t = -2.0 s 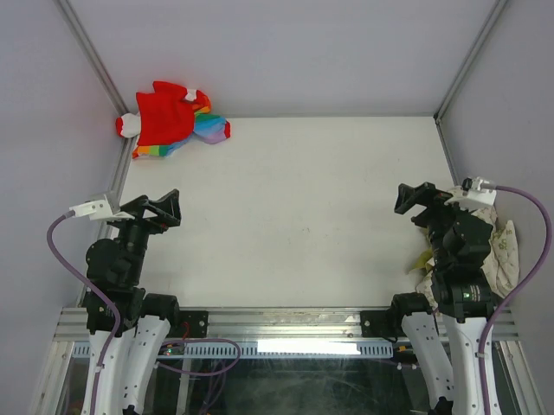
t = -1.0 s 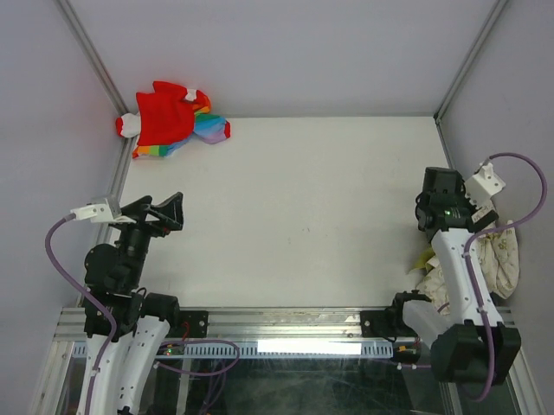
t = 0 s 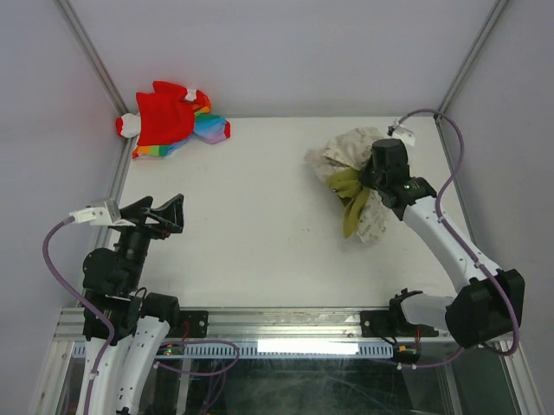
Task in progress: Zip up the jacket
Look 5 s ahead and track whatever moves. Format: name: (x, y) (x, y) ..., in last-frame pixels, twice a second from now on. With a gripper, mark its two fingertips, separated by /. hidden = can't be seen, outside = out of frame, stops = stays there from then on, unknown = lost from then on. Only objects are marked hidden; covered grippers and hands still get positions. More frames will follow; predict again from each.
cream patterned jacket with green lining: (357, 179) (274, 190) (253, 220) (254, 217) (260, 206) (272, 191) (268, 187) (262, 183) (253, 173) (275, 183) (286, 196)
robot's left gripper: (150, 196)/(180, 193) (181, 195)/(207, 193) (211, 210)/(233, 203) (220, 232)/(243, 222) (240, 194)/(264, 185) (202, 190)/(220, 173) (191, 218)/(205, 196) (181, 214)/(195, 192) (169, 166)/(191, 151) (200, 180)/(221, 170) (236, 224)/(260, 218)
robot's right gripper: (365, 172)/(366, 172) (298, 184)/(313, 183) (292, 232)/(312, 226) (308, 236)/(328, 231) (293, 267)/(304, 260) (269, 240)/(287, 216) (269, 237)/(272, 209) (263, 197)/(263, 197) (248, 136)/(248, 136) (321, 136)/(331, 138) (326, 182)/(351, 182)

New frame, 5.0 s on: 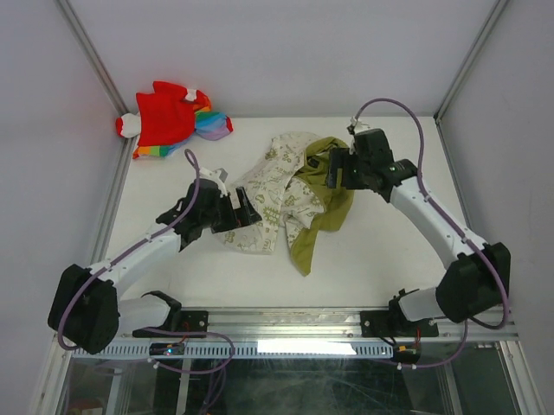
cream patterned jacket with green lining: (287, 196) (293, 194) (301, 189) (271, 166) (275, 177) (275, 177) (283, 179) (293, 181) stops
robot's left gripper: (236, 224)/(260, 218) (234, 237)/(259, 234) (227, 189)/(228, 189) (186, 81)/(204, 75) (248, 176)/(275, 174) (285, 208)/(305, 205) (239, 162)/(239, 162) (203, 144)/(208, 143) (255, 214)/(272, 211) (275, 206)/(283, 204) (247, 183)/(247, 183)
robot's right gripper: (326, 182)/(351, 182) (307, 216)/(330, 212) (296, 239)/(317, 231) (305, 225)/(329, 220) (334, 198)/(355, 201) (329, 199)/(340, 202) (364, 170)/(364, 170) (326, 193)/(330, 191) (327, 193)/(352, 188) (355, 169)/(376, 175) (344, 165)/(356, 168)

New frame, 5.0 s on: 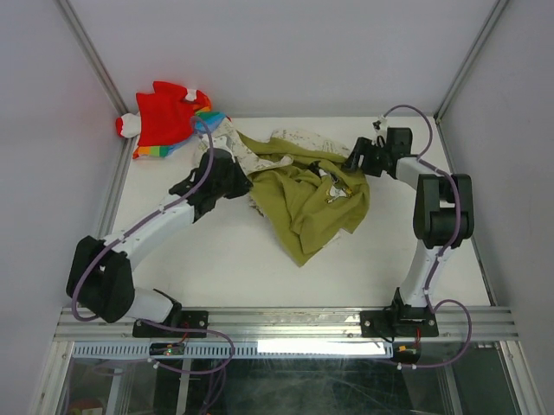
cream patterned jacket with green lining: (296, 182) (288, 179) (275, 171) (291, 187) (291, 188) (292, 187) (292, 187) (293, 190) stops
robot's left gripper: (250, 184)/(251, 184) (198, 164)/(199, 164) (187, 140)/(188, 139) (263, 169)/(268, 169) (263, 183)/(282, 181) (219, 222)/(245, 216) (230, 243)/(255, 238) (269, 258)/(290, 256) (261, 242)/(285, 240) (259, 241)/(283, 239) (259, 244)/(281, 242)
robot's right gripper: (343, 166)/(357, 169) (369, 153)/(369, 153) (369, 136)/(371, 136) (323, 169)/(335, 167) (322, 191)/(344, 187) (337, 229)/(364, 229) (327, 236)/(349, 237) (295, 243)/(309, 239) (319, 241)/(342, 242) (298, 237)/(318, 234) (284, 236)/(301, 230)

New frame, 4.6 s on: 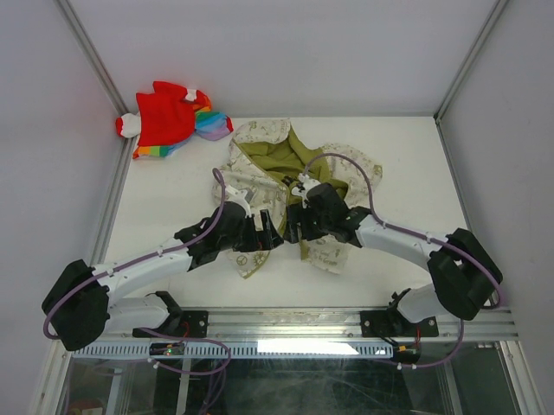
robot's left gripper: (258, 242)/(282, 240) (263, 245)/(282, 244) (291, 237)/(305, 239) (301, 246)/(309, 248) (298, 258)/(306, 259) (307, 256)/(310, 256) (308, 228)/(308, 228) (303, 232)/(303, 232) (305, 231)/(306, 231) (295, 231)/(300, 232) (292, 233)/(299, 235)
robot's right gripper: (284, 237)/(302, 232) (291, 232)/(309, 227) (323, 245)/(342, 244) (324, 242)/(343, 242) (324, 241)/(343, 241) (323, 240)/(342, 241) (315, 228)/(333, 226) (302, 235)/(314, 227) (301, 240)/(307, 235) (304, 235)/(304, 235) (302, 235)/(302, 235)

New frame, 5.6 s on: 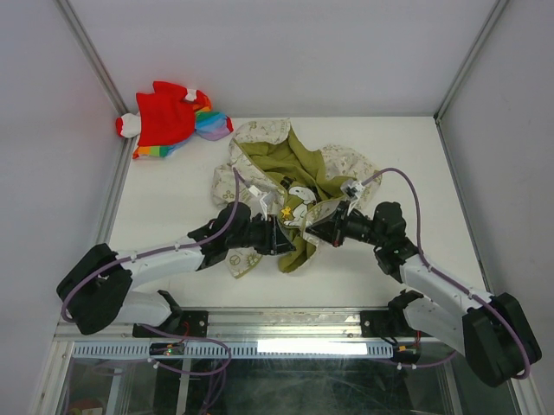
robot's left gripper: (290, 246)/(295, 247) (242, 239)/(259, 237) (270, 249)/(289, 249) (265, 255)/(281, 257) (258, 262)/(272, 267) (254, 266)/(269, 272) (260, 271)/(269, 276) (269, 264)/(269, 264) (273, 214)/(274, 214) (278, 206)/(278, 206) (275, 205)/(276, 205)
robot's right gripper: (306, 228)/(306, 228) (309, 228)/(309, 228) (315, 224)/(315, 224) (320, 222)/(320, 222) (321, 221)/(321, 221) (321, 221)/(321, 221) (321, 221)/(321, 221) (320, 223)/(320, 223) (318, 209)/(318, 209) (299, 222)/(299, 222) (294, 225)/(294, 225)

